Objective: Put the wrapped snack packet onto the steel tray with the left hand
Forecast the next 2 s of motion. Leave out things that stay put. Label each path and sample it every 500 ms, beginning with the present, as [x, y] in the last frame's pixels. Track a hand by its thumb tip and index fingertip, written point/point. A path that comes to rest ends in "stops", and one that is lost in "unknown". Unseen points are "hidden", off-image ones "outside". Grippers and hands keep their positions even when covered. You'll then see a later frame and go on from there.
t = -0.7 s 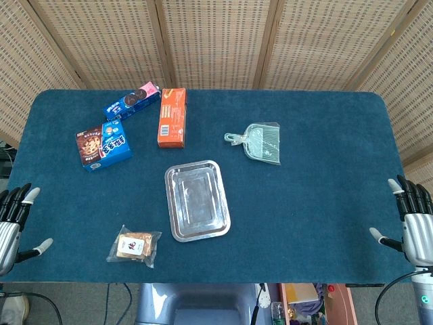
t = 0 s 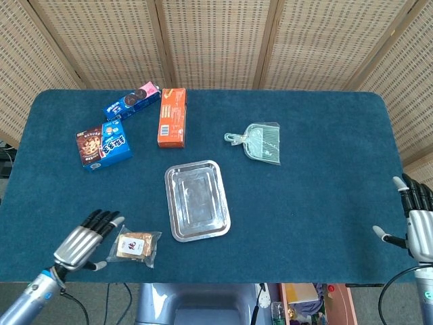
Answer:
clear-wrapped snack packet: [135, 246] [136, 245] [146, 225] [183, 202] [197, 195]
left hand: [106, 263]/[123, 219] [137, 262]/[155, 232] [148, 239]/[161, 211] [184, 215]/[198, 185] [193, 213]/[210, 169]
right hand: [373, 227]/[394, 178] [376, 226]/[397, 176] [377, 224]/[398, 175] [377, 222]/[398, 174] [379, 221]/[401, 173]

